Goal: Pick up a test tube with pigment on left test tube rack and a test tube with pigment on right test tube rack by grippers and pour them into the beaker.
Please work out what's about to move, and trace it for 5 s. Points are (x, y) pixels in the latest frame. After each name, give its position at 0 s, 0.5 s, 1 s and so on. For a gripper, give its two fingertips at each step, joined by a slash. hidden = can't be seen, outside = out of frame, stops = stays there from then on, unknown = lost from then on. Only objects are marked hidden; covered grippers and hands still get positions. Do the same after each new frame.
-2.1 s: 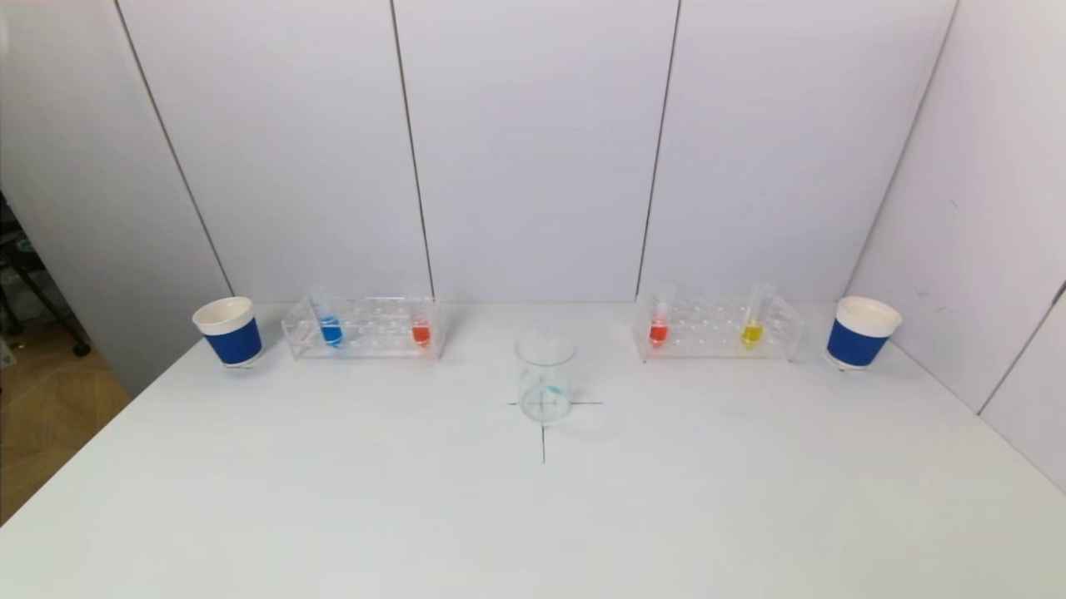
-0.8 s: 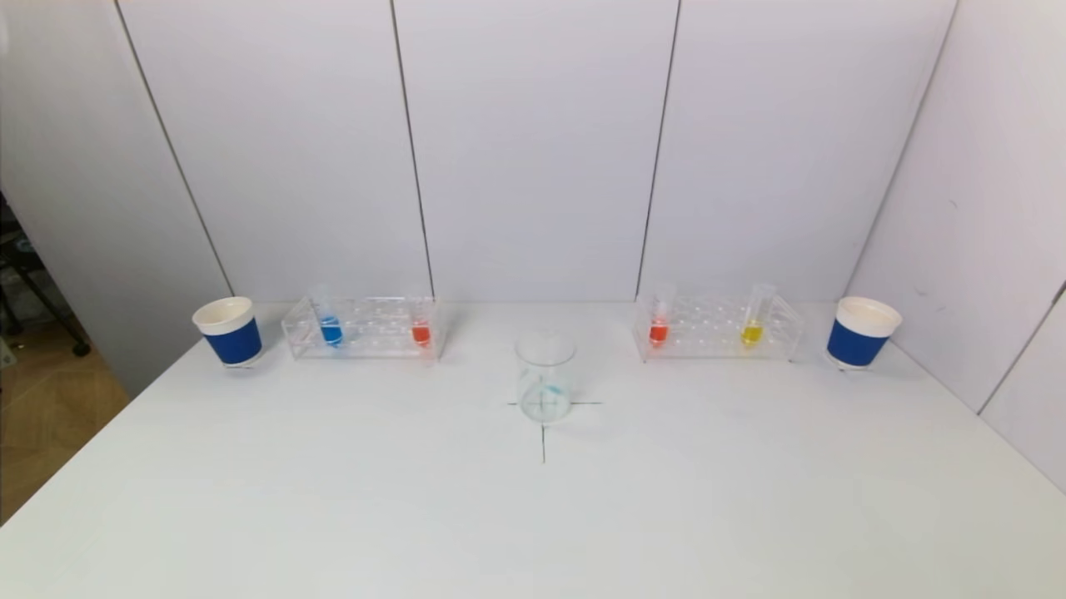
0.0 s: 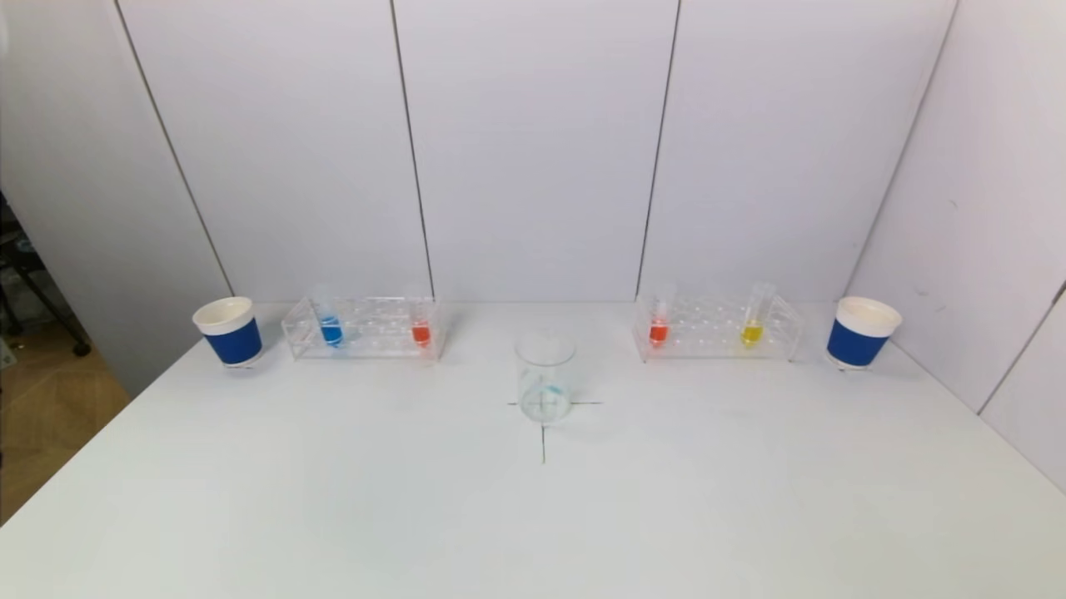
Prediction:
robot's left gripper: outside (28, 297)/(155, 302) (164, 295)/(258, 296) (232, 306)/(307, 307) (257, 306)/(324, 307) (268, 304)/(333, 306) (271, 291)/(334, 293) (275, 286)/(337, 288) (279, 290)/(340, 292) (284, 289)/(345, 291) (286, 285)/(347, 288)

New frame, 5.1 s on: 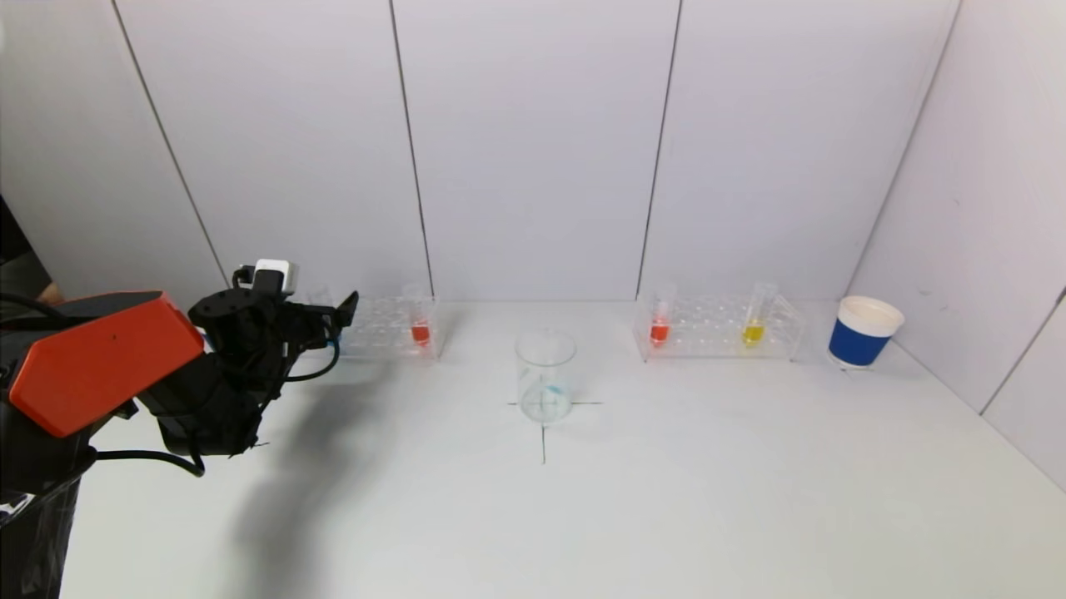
test tube with blue pigment: (328, 318) (328, 318) (328, 318) (326, 313) (322, 305) (312, 275) (303, 230) (306, 191) (359, 186) (430, 196) (464, 219)
robot's left gripper: (286, 286)/(347, 288) (292, 287)/(342, 289) (310, 288)/(324, 289) (310, 288)/(324, 288) (305, 277)/(319, 277) (293, 243)/(308, 243) (275, 193)/(291, 193) (280, 148)/(298, 148) (342, 136)/(359, 138) (423, 151)/(438, 154) (468, 178)/(481, 183)

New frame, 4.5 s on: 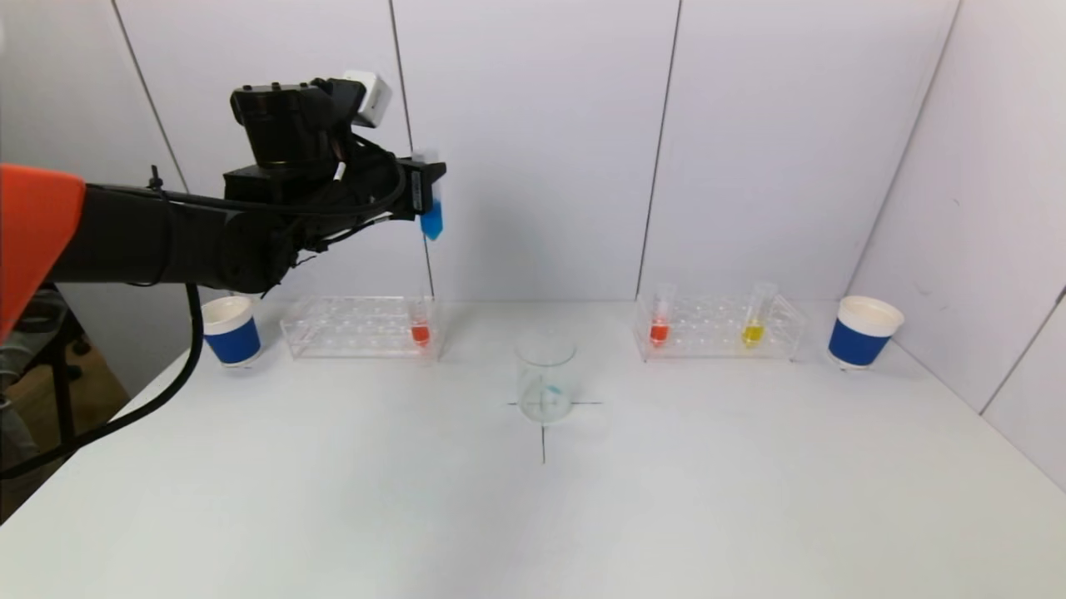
test tube with blue pigment: (428, 195) (462, 217) (488, 235) (500, 243) (506, 253) (512, 266) (518, 275) stops
robot's left gripper: (418, 148)/(433, 151) (466, 177)/(479, 182) (497, 192)/(508, 199) (511, 204)/(519, 215) (517, 215)/(524, 229) (529, 241)/(532, 257) (539, 258)/(539, 274) stops

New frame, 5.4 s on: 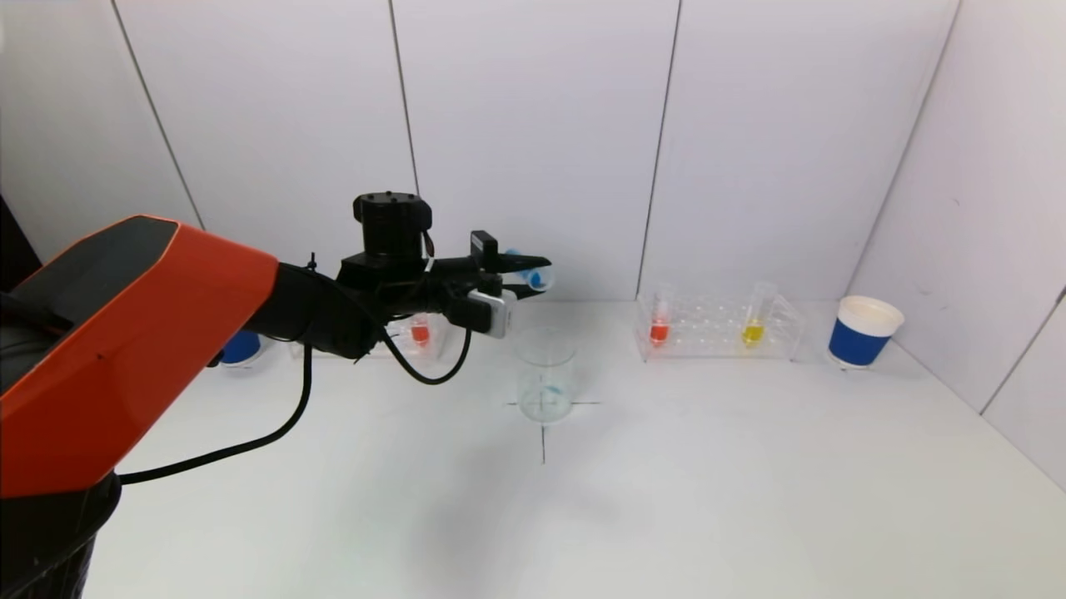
test tube with blue pigment: (526, 270) (531, 266) (533, 266) (532, 269) (533, 271) (531, 267) (531, 263) (530, 260) (521, 245) (491, 196) (435, 121)
robot's left gripper: (547, 257)/(546, 273) (554, 255)/(552, 271) (554, 257)/(552, 273) (552, 258)/(549, 274) (551, 262)/(548, 277) (547, 259)/(543, 273) (548, 258)/(544, 271) (550, 258)/(546, 271) (546, 241)/(544, 257) (521, 173)/(525, 191) (450, 59)/(464, 75)

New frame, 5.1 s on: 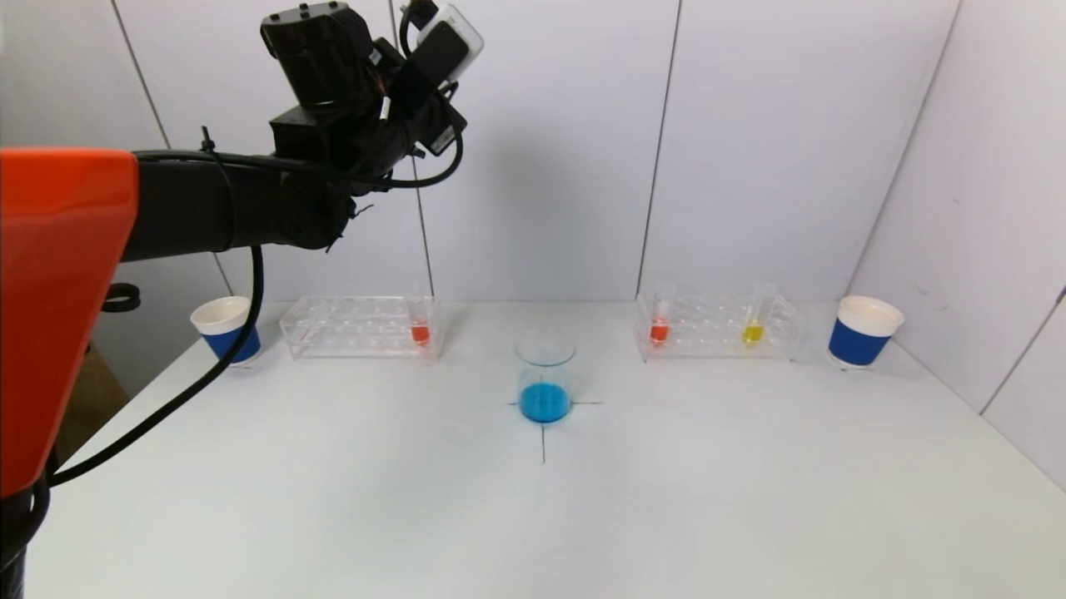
test tube with blue pigment: (426, 110) (339, 68) (266, 96) (194, 129) (145, 164) (157, 205) (171, 240) (189, 268) (205, 289) (217, 304) (223, 310)
robot's left gripper: (436, 53)/(452, 68) (327, 15)/(349, 25) (185, 10)/(211, 16) (126, 72)/(151, 73) (110, 138)/(134, 136) (124, 172)/(146, 170) (144, 211)/(164, 208) (160, 237)/(179, 234) (176, 254)/(194, 251) (187, 266)/(204, 263) (193, 275)/(210, 272)

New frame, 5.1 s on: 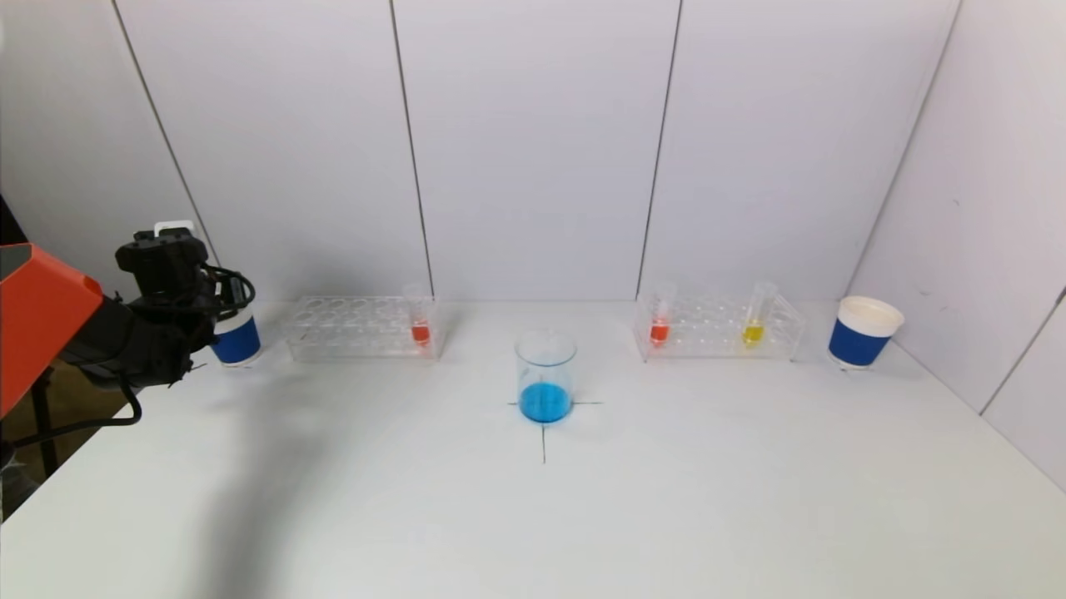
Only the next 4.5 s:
robot's left gripper: (193, 275)/(210, 273) (193, 276)/(210, 273) (180, 279)/(222, 272) (163, 284)/(237, 271) (150, 250)/(229, 239) (129, 185)/(226, 179) (49, 163)/(177, 160) outside/(30, 264) outside outside

